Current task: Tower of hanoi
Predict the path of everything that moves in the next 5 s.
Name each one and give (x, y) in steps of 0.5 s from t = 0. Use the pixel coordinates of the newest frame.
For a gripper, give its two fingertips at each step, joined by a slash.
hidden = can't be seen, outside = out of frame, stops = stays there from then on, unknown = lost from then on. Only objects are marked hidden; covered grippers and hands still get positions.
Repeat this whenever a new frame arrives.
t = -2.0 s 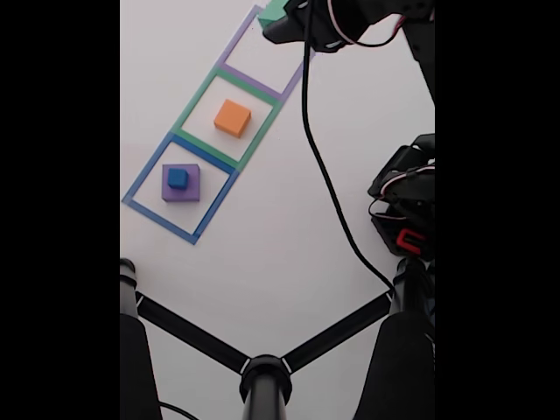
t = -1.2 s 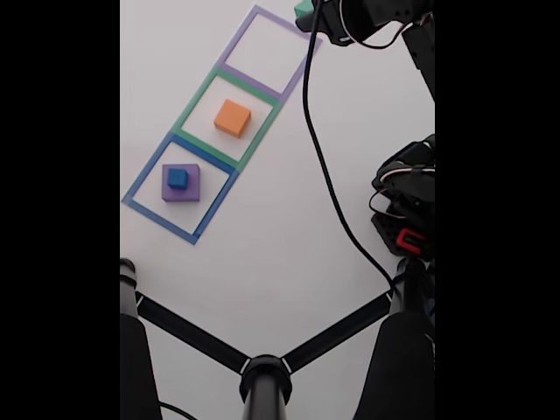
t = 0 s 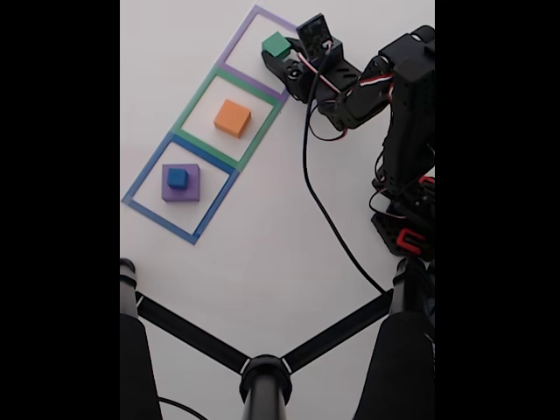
black robot gripper: (287, 39)/(263, 53) (283, 39)/(260, 54) (283, 39)/(250, 62) (286, 59)/(264, 79) (289, 79)/(279, 96) (279, 102)/(275, 123) (249, 129)/(245, 165) (219, 156)/(214, 206) (199, 161)/(194, 211) (185, 160)/(180, 207) (180, 162)/(176, 200)

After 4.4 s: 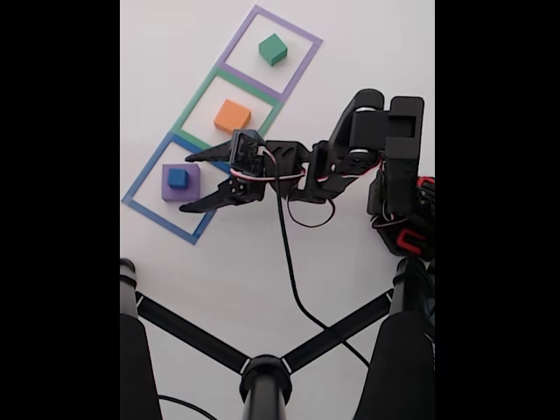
small blue cube: (178, 178) (177, 178) (177, 178) (176, 177) (177, 160) (219, 100) (300, 38) (305, 33) (282, 38) (273, 38) (272, 37)
black robot gripper: (185, 159)/(180, 208) (181, 162)/(177, 201) (176, 164)/(173, 194) (172, 166)/(169, 188) (174, 148)/(169, 172) (223, 88)/(210, 114) (310, 29)/(289, 53) (315, 26)/(294, 45) (290, 31)/(271, 47) (281, 31)/(262, 45) (280, 30)/(261, 43)

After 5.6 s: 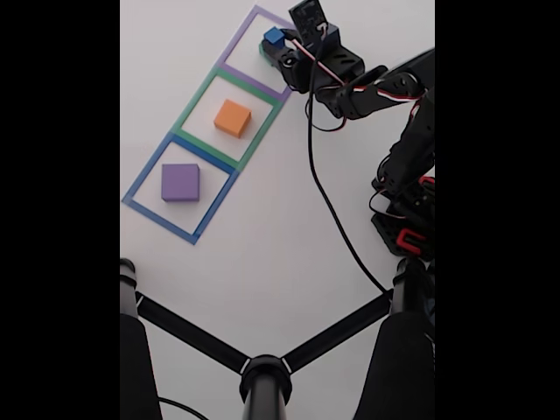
black robot gripper: (283, 31)/(263, 44) (282, 31)/(254, 50) (284, 17)/(251, 38) (312, 11)/(286, 33) (315, 31)/(293, 57) (289, 58)/(262, 92) (262, 72)/(229, 122) (251, 77)/(221, 129) (245, 87)/(218, 138) (242, 95)/(216, 146) (238, 101)/(215, 144)

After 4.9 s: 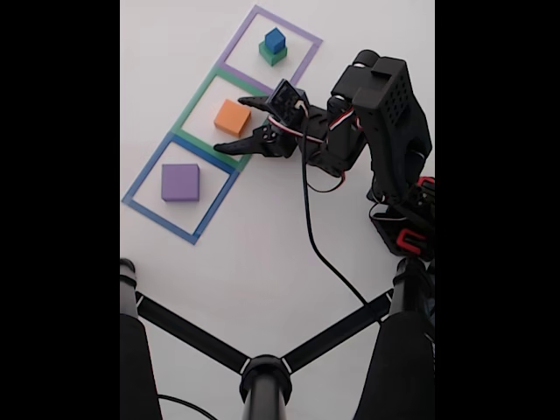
orange cube: (233, 118) (231, 118) (225, 114) (209, 86) (230, 71) (239, 97) (199, 136) (173, 166) (174, 172) (175, 176) (177, 179)
black robot gripper: (239, 101)/(214, 147) (236, 103)/(218, 133) (230, 99)/(212, 129) (215, 69)/(195, 102) (243, 51)/(219, 93) (250, 73)/(229, 122) (204, 113)/(191, 158) (174, 148)/(165, 186) (172, 154)/(165, 191) (172, 159)/(166, 195) (174, 162)/(167, 197)

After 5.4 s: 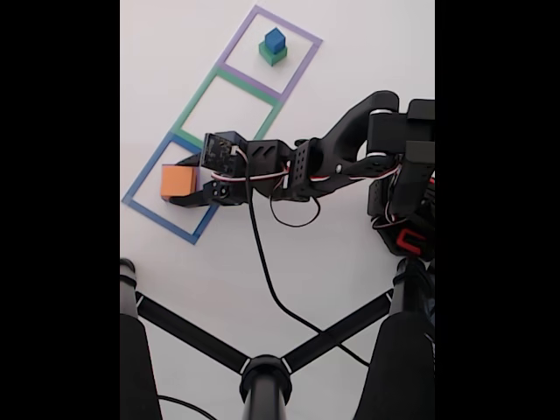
black robot gripper: (175, 165)/(169, 199) (174, 161)/(169, 206) (179, 134)/(174, 168) (243, 71)/(232, 93) (305, 16)/(287, 25) (312, 9)/(286, 20) (300, 24)/(264, 49) (293, 26)/(257, 51) (291, 30)/(255, 55) (288, 30)/(255, 51) (285, 27)/(258, 45)

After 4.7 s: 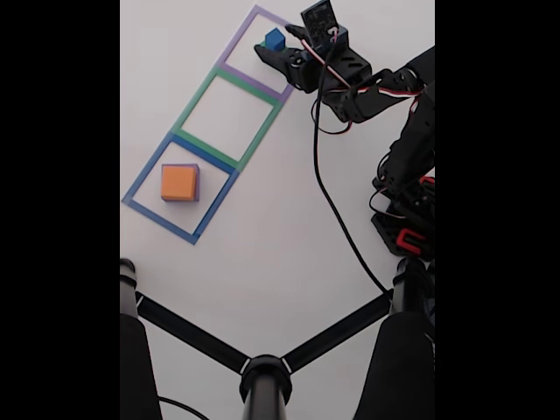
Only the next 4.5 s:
small blue cube: (275, 40) (276, 39) (278, 37) (279, 34) (287, 30) (309, 23) (299, 51) (260, 92) (240, 98) (234, 103)
black robot gripper: (286, 27)/(255, 47) (285, 28)/(261, 43) (285, 28)/(266, 40) (286, 27)/(267, 39) (295, 22)/(276, 37) (316, 15)/(297, 32) (306, 41)/(289, 60) (266, 82)/(252, 102) (246, 87)/(232, 107) (238, 93)/(224, 111)

